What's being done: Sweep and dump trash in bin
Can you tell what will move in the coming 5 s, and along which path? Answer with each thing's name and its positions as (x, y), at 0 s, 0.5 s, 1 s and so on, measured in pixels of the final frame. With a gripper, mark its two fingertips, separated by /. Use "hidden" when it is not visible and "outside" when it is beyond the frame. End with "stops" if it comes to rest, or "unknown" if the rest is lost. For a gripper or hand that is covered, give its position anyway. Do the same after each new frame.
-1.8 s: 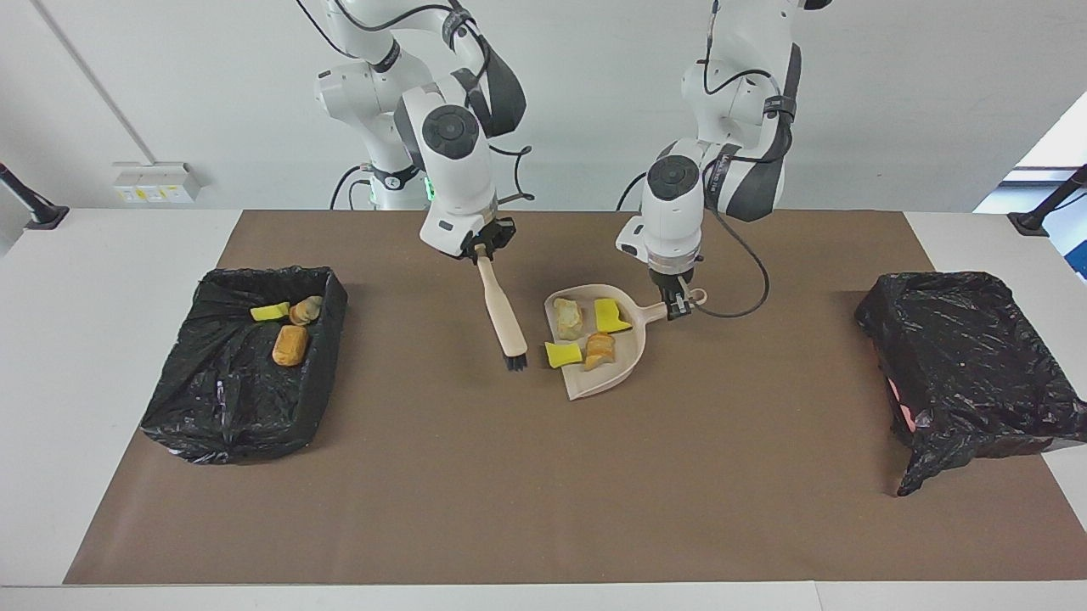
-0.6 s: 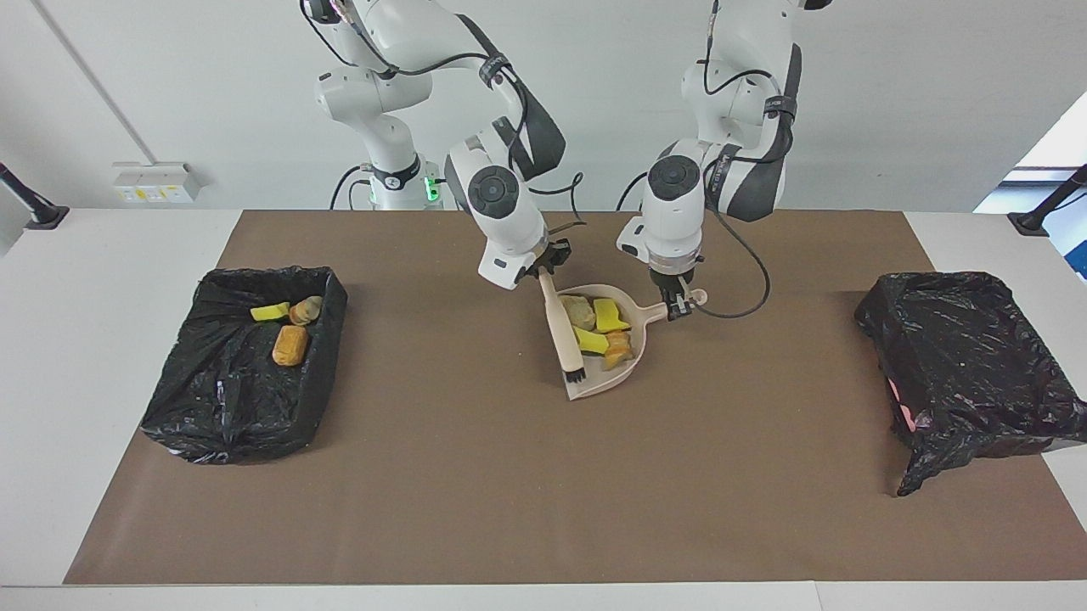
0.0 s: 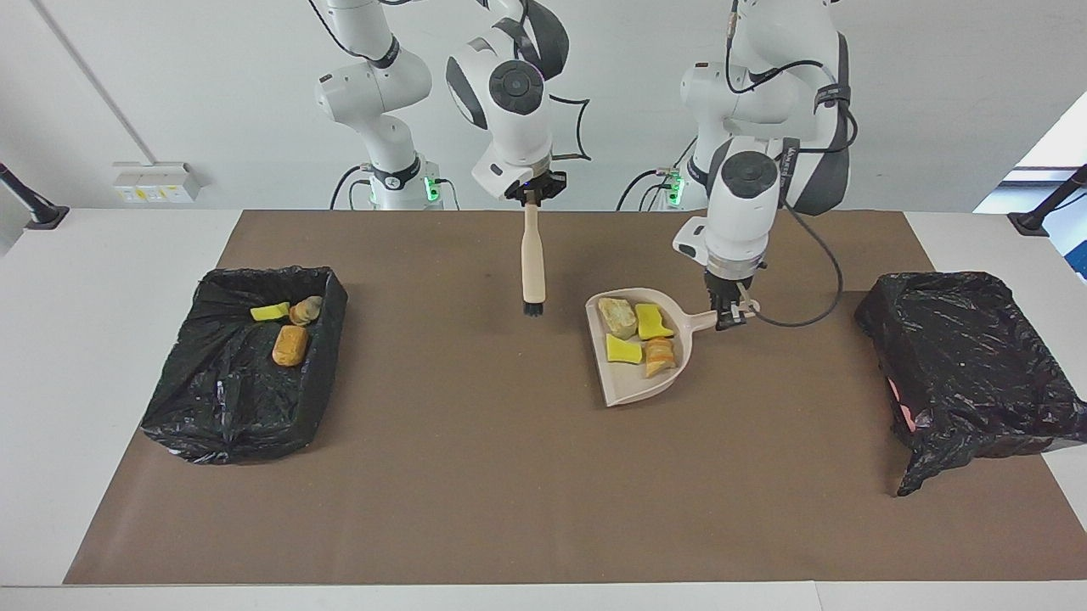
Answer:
beige dustpan: (644, 343) (740, 333) (803, 323) (916, 311) (1000, 312) (1030, 318) (1055, 325) (1063, 319) (1000, 353) (899, 397) (815, 443)
oblong yellow sponge piece: (623, 350) (718, 338) (784, 327) (896, 313) (973, 315) (997, 327) (967, 361) (951, 367) (951, 367) hidden (951, 367)
squarish yellow sponge piece: (652, 321) (745, 311) (807, 300) (917, 287) (1000, 290) (1028, 296) (1001, 321) (983, 333) hidden (983, 333) (983, 333)
pale bread piece: (617, 317) (706, 306) (767, 294) (874, 280) (953, 283) (981, 294) (1000, 366) (987, 377) hidden (987, 377) (987, 377)
orange-brown croissant piece: (659, 355) (757, 346) (824, 336) (938, 323) (1021, 325) (1049, 333) (955, 321) (938, 319) hidden (938, 319) (938, 319)
robot's left gripper: (718, 316)/(723, 329) (831, 301)/(840, 314) (923, 281)/(935, 293) (1029, 271)/(1043, 284) outside outside outside outside outside (965, 337)/(983, 351) (845, 358)/(865, 367)
robot's right gripper: (524, 204)/(537, 204) (542, 202)/(554, 201) (530, 212)/(541, 211) (538, 210)/(548, 209) (536, 216)/(547, 215) (532, 216)/(564, 213) (507, 247)/(550, 245) (456, 252)/(507, 254) (389, 216)/(446, 221) (281, 192)/(341, 198) (217, 166)/(274, 176)

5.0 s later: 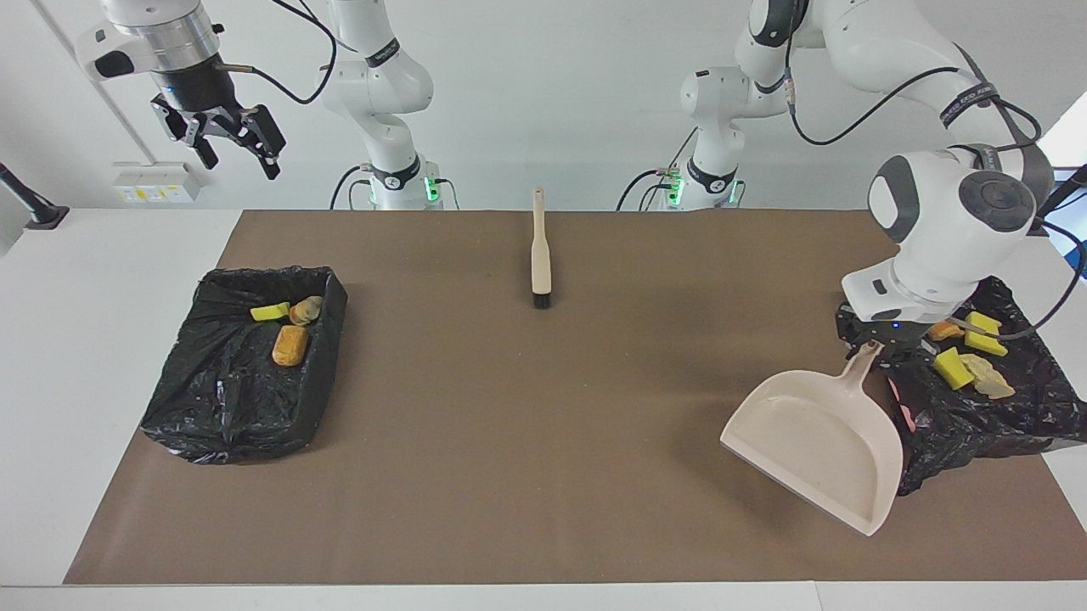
beige dustpan: (817, 443) (753, 442) (677, 433) (631, 424) (600, 422) (573, 420) (558, 421) (544, 422) stops
robot's left gripper: (848, 358)/(867, 367) (755, 358)/(774, 363) (650, 342)/(668, 344) (605, 339)/(622, 340) (578, 342)/(595, 343) (553, 345)/(569, 346) (534, 348)/(550, 348) (529, 348)/(548, 349) (542, 337)/(582, 338) (658, 304)/(710, 298) (775, 224)/(833, 222)

